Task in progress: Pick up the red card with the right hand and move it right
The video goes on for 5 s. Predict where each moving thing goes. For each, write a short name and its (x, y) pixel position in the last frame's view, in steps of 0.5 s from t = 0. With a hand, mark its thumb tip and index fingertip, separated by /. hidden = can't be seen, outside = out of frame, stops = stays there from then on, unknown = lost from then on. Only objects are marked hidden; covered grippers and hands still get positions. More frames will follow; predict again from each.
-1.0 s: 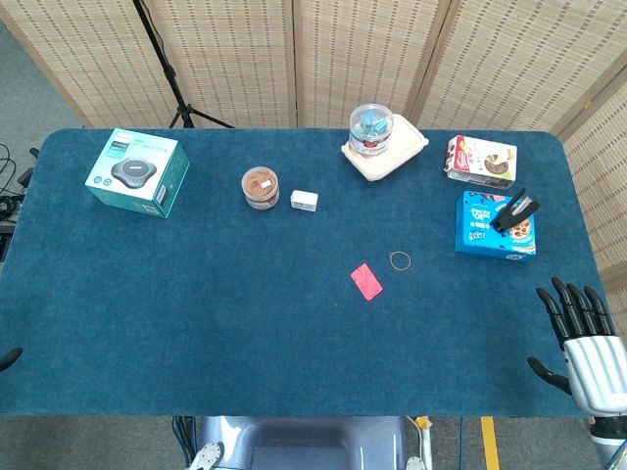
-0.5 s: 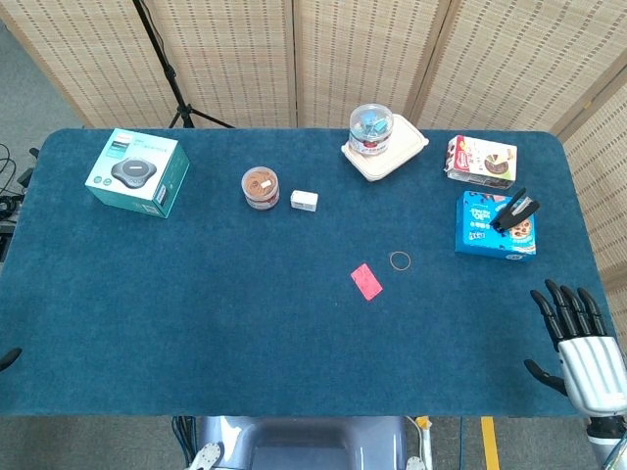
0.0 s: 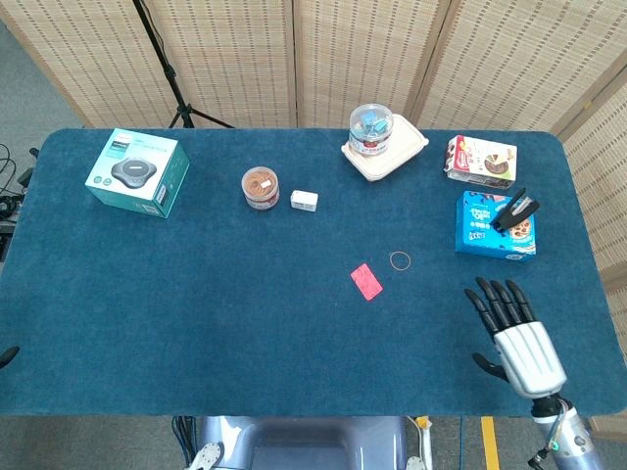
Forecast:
right robot hand: (474, 355)/(466, 291) (414, 319)/(391, 281) (376, 297)/(356, 272) (372, 296)/(349, 269) (368, 294)/(341, 265) (365, 292)/(335, 262) (366, 286)/(338, 252) (366, 286)/(335, 251) (365, 294)/(330, 265) (365, 283)/(332, 250) (367, 275)/(337, 235)

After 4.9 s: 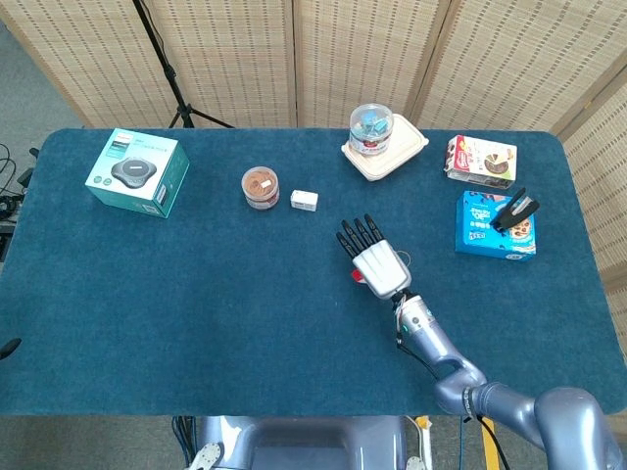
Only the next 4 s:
red card: (364, 276) (364, 277) (364, 276) (364, 276) (364, 276) (366, 271) (372, 232) (391, 224) (435, 265)
right robot hand: (366, 274)/(338, 234) (368, 277)/(334, 240) (368, 275)/(354, 258) (368, 274)/(359, 265) (368, 274)/(360, 266) (369, 265)/(362, 257) (379, 228)/(374, 217) (403, 221)/(394, 193) (449, 257)/(447, 188)
left robot hand: (20, 340)/(0, 282) (19, 340)/(0, 282) (19, 340)/(0, 282) (19, 340)/(0, 282) (18, 340)/(0, 282) (18, 340)/(0, 282) (18, 340)/(0, 282) (21, 343)/(0, 285) (25, 352)/(0, 294)

